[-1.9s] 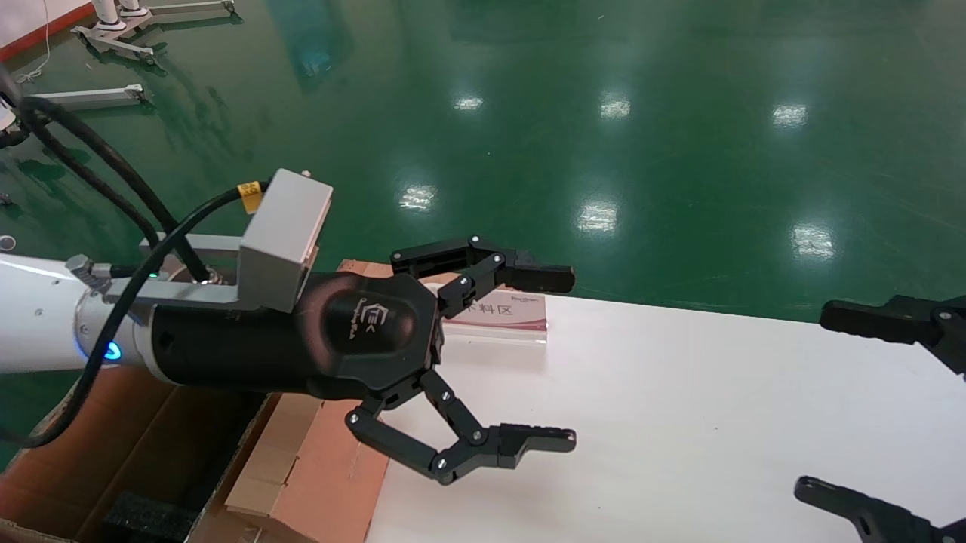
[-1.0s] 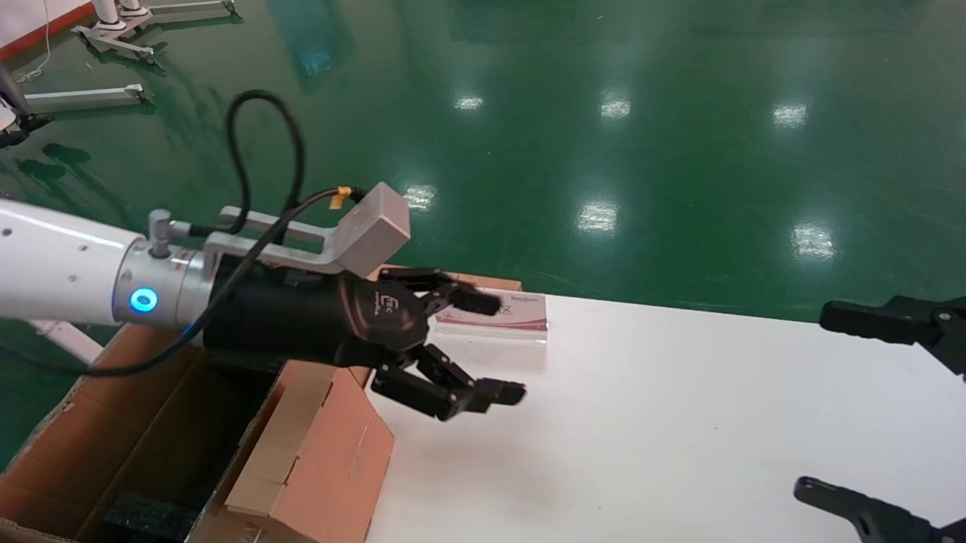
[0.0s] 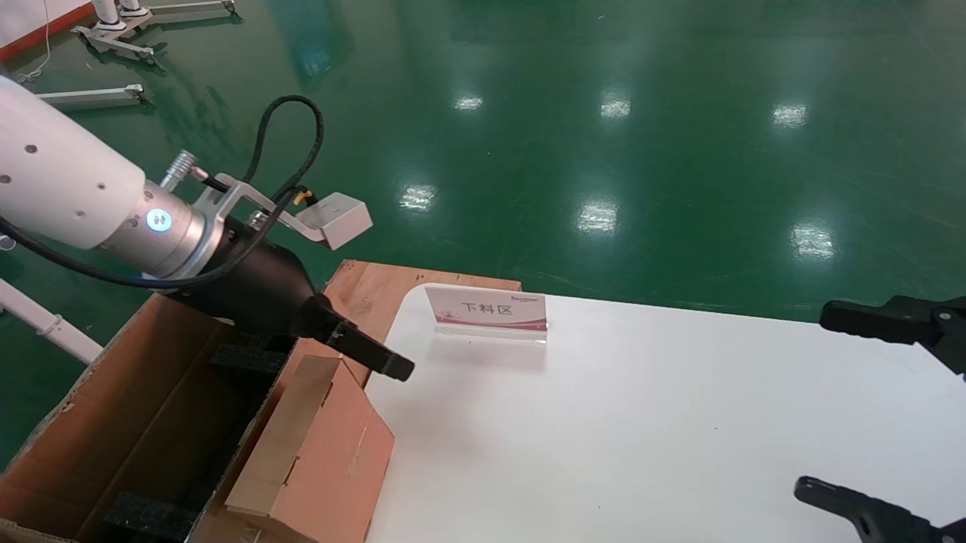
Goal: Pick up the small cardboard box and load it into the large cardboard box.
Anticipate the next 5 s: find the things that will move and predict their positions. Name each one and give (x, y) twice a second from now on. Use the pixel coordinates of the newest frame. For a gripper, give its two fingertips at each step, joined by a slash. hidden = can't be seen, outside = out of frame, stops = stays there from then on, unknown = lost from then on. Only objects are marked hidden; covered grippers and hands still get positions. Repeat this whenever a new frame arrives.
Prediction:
small cardboard box: (309, 456) (309, 456) (309, 456) (309, 456) (309, 456) (309, 456) (309, 456) (309, 456) (312, 456) (347, 321) (239, 305)
robot's left gripper: (419, 360)/(379, 322) (372, 390)/(328, 351) (337, 429)/(292, 388) (342, 442)/(297, 401) (339, 474)/(296, 431) (337, 491)/(295, 447) (337, 489)/(297, 447) (335, 484)/(305, 453) (337, 465)/(323, 450) (345, 330)/(335, 320) (250, 191)/(237, 182)
robot's right gripper: outside outside outside outside outside outside outside outside (939, 521)/(946, 458) (937, 500)/(940, 475) (940, 526)/(948, 454)

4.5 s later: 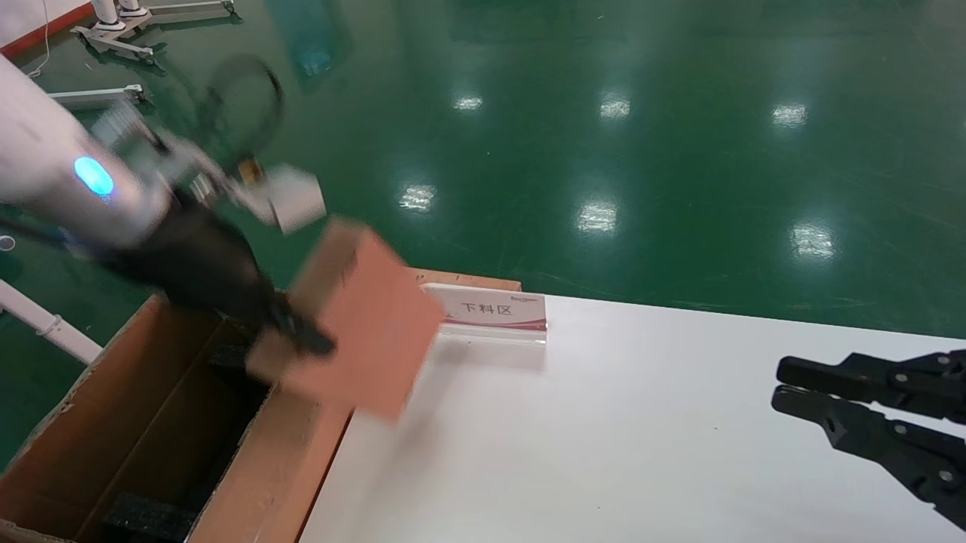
small cardboard box: (347, 321) (239, 305) (131, 289) (63, 324) (57, 367) (81, 385) (107, 398) (122, 405) stops
robot's left gripper: (345, 330)/(335, 320) (250, 191)/(237, 182) (138, 248)/(125, 238) (61, 337)/(48, 329) (60, 373)/(48, 364) (77, 399)/(66, 392) (104, 404)/(93, 397) (109, 408)/(98, 401) (108, 407)/(98, 400) (114, 396)/(104, 389) (111, 406)/(102, 399)
robot's right gripper: (937, 500)/(940, 475) (940, 526)/(948, 454) outside outside outside stops

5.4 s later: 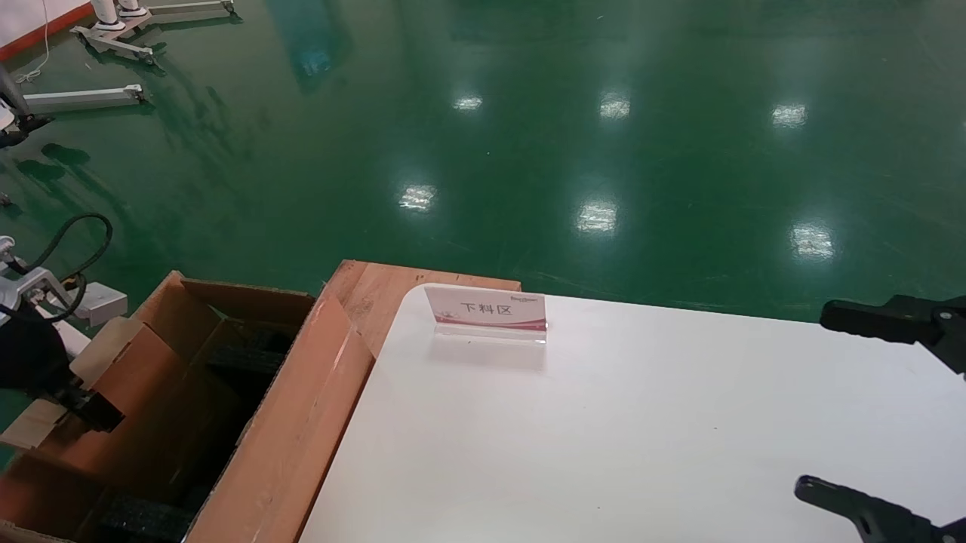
small cardboard box: (122, 410) (124, 415) (132, 421) (179, 442) (216, 457) stops
robot's left gripper: (108, 418)/(101, 414) (108, 426)/(101, 422) (111, 428)/(97, 420) (119, 430)/(88, 411) (178, 369)/(143, 338) (265, 297)/(237, 257) (361, 313)/(341, 265) (481, 362)/(471, 297) (566, 407)/(562, 315) (585, 434)/(586, 304) (553, 441)/(555, 291)

